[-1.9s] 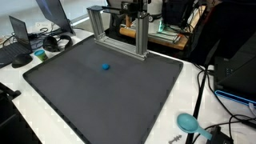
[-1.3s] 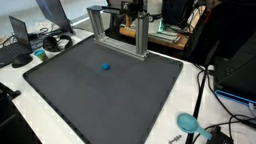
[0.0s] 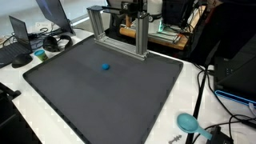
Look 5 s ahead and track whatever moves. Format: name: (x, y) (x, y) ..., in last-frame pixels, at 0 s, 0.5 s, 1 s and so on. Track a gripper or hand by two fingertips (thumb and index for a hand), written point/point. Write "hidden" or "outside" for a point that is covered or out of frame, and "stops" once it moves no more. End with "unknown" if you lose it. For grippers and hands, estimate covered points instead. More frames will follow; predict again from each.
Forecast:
gripper: outside outside (120, 0)/(133, 1) (119, 2)/(132, 4) (120, 4)/(133, 6) (120, 4)/(133, 7) (123, 6)/(131, 8) stops

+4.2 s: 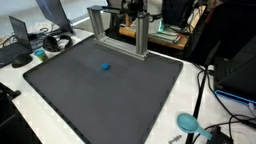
wooden roller with handle: (128, 28) (128, 27) (126, 27) (115, 25) (106, 33) (106, 36) (104, 46) (103, 52) (102, 57) (102, 59) (102, 59)
human hand on the left: outside outside (210, 5)/(211, 9) (207, 6)/(209, 11) (206, 6)/(208, 12) (214, 5)/(216, 9) stops
human hand on the right: outside outside outside outside outside outside outside outside (244, 17)/(251, 24) (243, 19)/(250, 25) (241, 22)/(249, 29)
gripper: (124, 6)/(132, 7) (124, 5)/(131, 7) (122, 5)/(129, 6) outside (101, 6)/(108, 8) (100, 9)/(107, 11) (99, 23)/(105, 25) (97, 33)/(103, 36) (96, 39)/(101, 41) stops

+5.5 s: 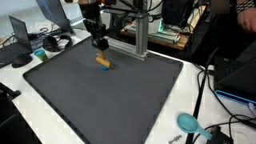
wooden roller with handle: (103, 60) (103, 60) (103, 61) (101, 64) (99, 67) (98, 64) (99, 58) (100, 53) (101, 58) (103, 62) (103, 62)
human hand on the right: (240, 25)/(247, 32) (237, 26)/(245, 34) (237, 27)/(244, 35) (239, 26)/(246, 33) (241, 25)/(249, 31) (242, 22)/(250, 29) (242, 18)/(250, 26) (242, 16)/(250, 23) (241, 17)/(249, 25) (241, 20)/(249, 26) (238, 25)/(245, 32)
gripper: (96, 41)/(101, 44) (96, 42)/(101, 45) (95, 43)/(101, 45) (94, 44)/(100, 47) (92, 50)/(98, 52) (91, 48)/(96, 51) (85, 27)/(91, 29) (91, 32)/(96, 35) (93, 41)/(98, 43) (95, 43)/(100, 45) (95, 43)/(100, 46)

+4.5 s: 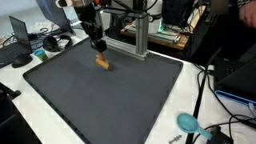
wooden roller with handle: (103, 62) (103, 62) (103, 62) (103, 62) (103, 63) (102, 63) (102, 64) (99, 67) (102, 58) (105, 49) (108, 43)
human hand on the left: (214, 6)/(216, 11) (215, 6)/(217, 11) (216, 6)/(218, 11) (216, 6)/(219, 11) (217, 6)/(219, 11) (216, 6)/(219, 11) (216, 6)/(218, 11) (215, 6)/(217, 11) (211, 6)/(214, 12) (208, 7)/(211, 12) (207, 7)/(209, 12)
human hand on the right: (241, 19)/(249, 26) (238, 24)/(246, 31) (235, 30)/(242, 37) (232, 31)/(241, 39) (232, 33)/(241, 40) (231, 33)/(241, 40) (231, 32)/(241, 39) (231, 32)/(241, 39) outside outside outside
gripper: (95, 43)/(100, 45) (95, 43)/(100, 46) (95, 44)/(100, 46) (95, 44)/(100, 47) (94, 45)/(99, 47) (93, 46)/(99, 48) (93, 47)/(98, 49) (92, 50)/(98, 52) (92, 49)/(98, 51) (93, 30)/(102, 30) (96, 21)/(106, 19)

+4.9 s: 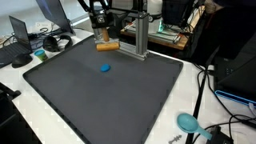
wooden roller with handle: (107, 43) (108, 44) (108, 46) (105, 50) (102, 54) (102, 58) (103, 61) stops
human hand on the left: (205, 7)/(208, 13) (210, 6)/(213, 12) (211, 7)/(213, 12) (207, 8)/(210, 13) stops
human hand on the right: outside outside outside outside outside outside outside (240, 6)/(244, 14) (234, 6)/(238, 15) (227, 6)/(231, 14) (225, 5)/(230, 14)
gripper: (96, 21)/(106, 19) (97, 21)/(106, 20) (97, 26)/(106, 24) (94, 32)/(102, 29) (91, 37)/(99, 34) (92, 46)/(100, 43) (93, 48)/(100, 44) stops

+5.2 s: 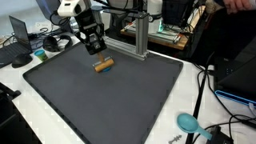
human hand on the left: (206, 8)/(208, 13) (206, 7)/(208, 13) (206, 7)/(208, 13) (206, 7)/(208, 13) (206, 7)/(209, 12) (207, 7)/(209, 12) (208, 6)/(210, 12) (209, 6)/(211, 11) (212, 6)/(214, 11) (214, 6)/(217, 11) (215, 6)/(217, 11)
human hand on the right: (225, 5)/(229, 14) (224, 5)/(228, 13) (226, 5)/(228, 14) (229, 6)/(232, 14) (238, 5)/(243, 13) (246, 4)/(254, 10) outside outside outside outside outside
gripper: (92, 48)/(100, 45) (92, 48)/(100, 45) (93, 48)/(100, 45) (93, 48)/(101, 45) (95, 49)/(102, 46) (97, 51)/(104, 47) (97, 51)/(104, 47) (98, 51)/(105, 47) (98, 52)/(105, 48) stops

